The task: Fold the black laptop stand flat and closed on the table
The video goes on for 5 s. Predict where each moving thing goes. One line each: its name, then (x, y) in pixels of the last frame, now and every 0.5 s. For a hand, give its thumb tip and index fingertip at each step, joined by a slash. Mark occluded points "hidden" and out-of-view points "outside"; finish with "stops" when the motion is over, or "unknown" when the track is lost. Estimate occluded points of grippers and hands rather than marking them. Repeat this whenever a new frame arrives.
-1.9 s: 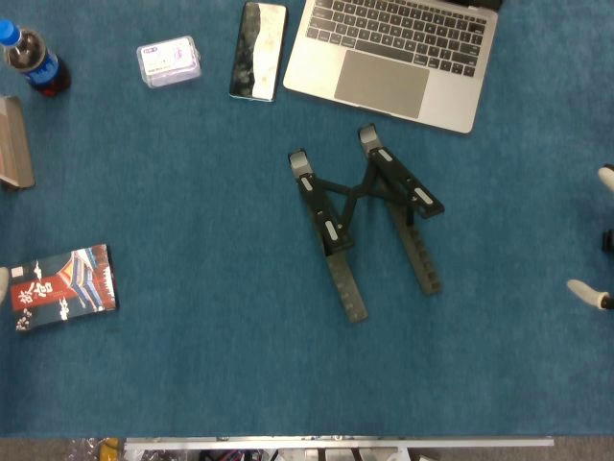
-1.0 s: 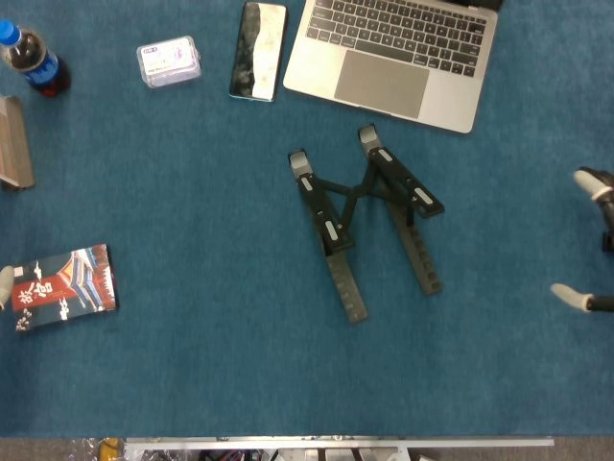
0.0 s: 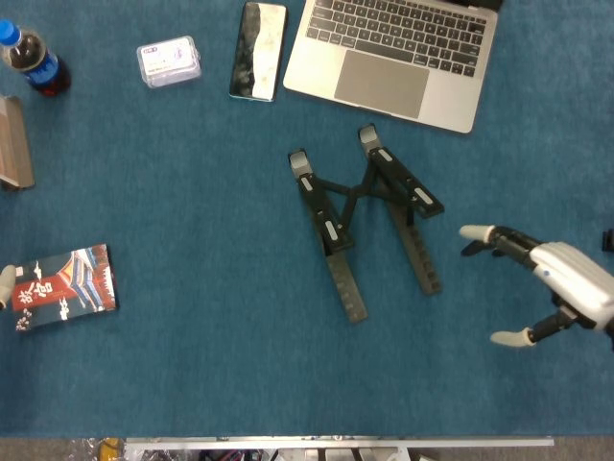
black folding laptop stand: (366, 215) (366, 215) (366, 212) (361, 204) (358, 196) (356, 191) stops
left robot hand: (11, 266)/(0, 190) (7, 266)/(0, 189) (6, 266)/(0, 189) (20, 266)/(6, 187) (25, 265)/(16, 183) (27, 265)/(17, 183) (29, 267)/(19, 185) (31, 267)/(21, 185) (25, 268)/(17, 185) (21, 269)/(11, 187) (19, 268)/(8, 188)
right robot hand: (491, 337)/(460, 231) (452, 328)/(413, 233) (414, 295)/(374, 205) (390, 256)/(352, 165) (375, 228)/(341, 139) (373, 217)/(341, 126) (379, 216)/(348, 128) (366, 229)/(333, 141) (323, 261)/(280, 174) (310, 265)/(266, 183) (305, 245)/(269, 163)

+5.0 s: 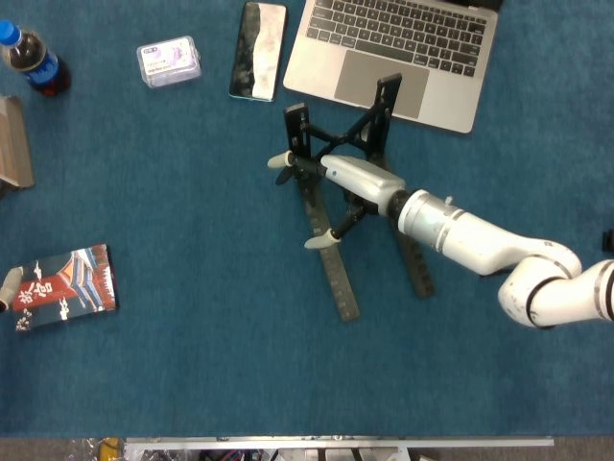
black folding laptop stand: (353, 190) (353, 190) (353, 190) (353, 190) (353, 190) (353, 190) (355, 196) (358, 209) (362, 224) stops
left robot hand: (19, 268)/(8, 188) (15, 269)/(3, 189) (17, 269)/(6, 189) (21, 268)/(11, 187) (25, 267)/(16, 185) (22, 267)/(12, 186) (21, 268)/(11, 186) (25, 269)/(16, 186) (24, 269)/(14, 187) (53, 265)/(57, 185) (113, 269)/(144, 197)
right robot hand: (305, 245)/(269, 163) (303, 244)/(267, 161) (315, 242)/(271, 145) (332, 228)/(286, 118) (330, 201)/(293, 90) (308, 191)/(270, 84) (304, 219)/(258, 114) (315, 248)/(265, 139) (324, 245)/(275, 133) (368, 243)/(322, 145) (410, 250)/(353, 169)

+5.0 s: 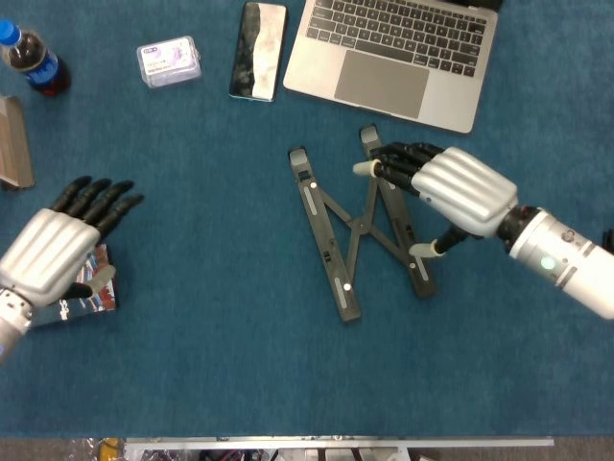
left robot hand: (113, 269)/(144, 197) (150, 270)/(186, 199) (188, 274)/(231, 207) (222, 252)/(267, 188) (235, 249)/(280, 186) (245, 247)/(290, 186) (248, 249)/(294, 188) (255, 252)/(300, 190) (274, 257)/(318, 195) (290, 255)/(330, 192) (296, 255)/(335, 192)
right robot hand: (410, 250)/(353, 169) (430, 246)/(370, 171) (450, 241)/(388, 170) (455, 252)/(391, 177) (463, 267)/(403, 189) (468, 286)/(410, 206) (463, 286)/(424, 197) (450, 295)/(410, 208) (448, 297)/(410, 210) (444, 299)/(406, 212) (436, 301)/(399, 215)

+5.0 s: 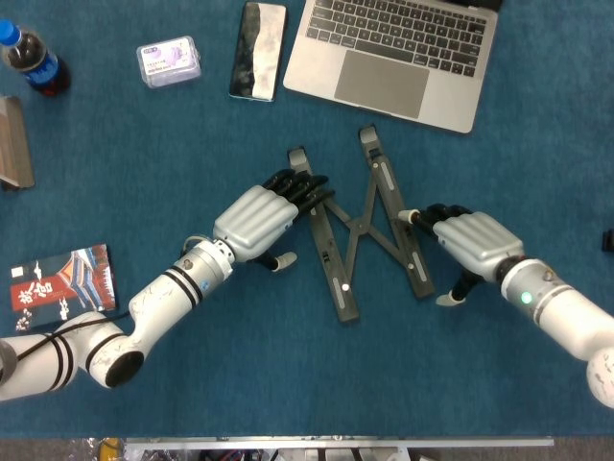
black folding laptop stand: (360, 224) (356, 226) (338, 229) (327, 230) (322, 234) (317, 235) (316, 235) stops
left robot hand: (296, 255)/(335, 192) (292, 255)/(330, 191) (285, 251)/(322, 185) (282, 251)/(319, 185) (283, 252)/(319, 187) (279, 251)/(315, 186) (274, 249)/(308, 183) (275, 251)/(309, 186) (268, 244)/(302, 176) (231, 214)/(259, 140) (195, 199)/(214, 118)
right robot hand: (436, 301)/(399, 215) (437, 307)/(397, 223) (415, 308)/(374, 224) (402, 308)/(361, 225) (390, 308)/(348, 224) (375, 310)/(332, 227) (381, 308)/(337, 226) (374, 308)/(329, 226) (377, 302)/(330, 219) (387, 289)/(320, 219) (376, 277)/(295, 232)

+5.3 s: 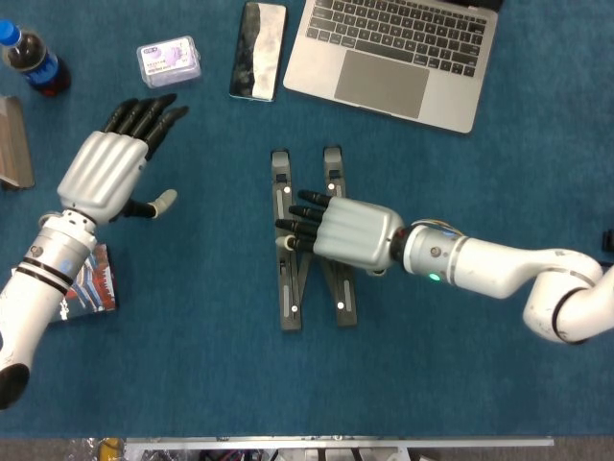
left robot hand: (175, 192)/(188, 109) (165, 189)/(175, 105) (160, 188)/(168, 104) (158, 187)/(166, 104) (160, 188)/(168, 104) (163, 188)/(171, 105) (166, 189)/(174, 106) (168, 189)/(176, 107) (170, 190)/(180, 108) (162, 188)/(173, 106) (102, 184)/(104, 99)
right robot hand: (367, 271)/(277, 242) (359, 275)/(269, 255) (356, 278)/(264, 260) (352, 278)/(259, 257) (349, 278)/(257, 255) (345, 277)/(258, 253) (340, 276)/(257, 252) (338, 276)/(257, 252) (343, 272)/(265, 244) (378, 238)/(312, 191) (483, 199)/(446, 121)

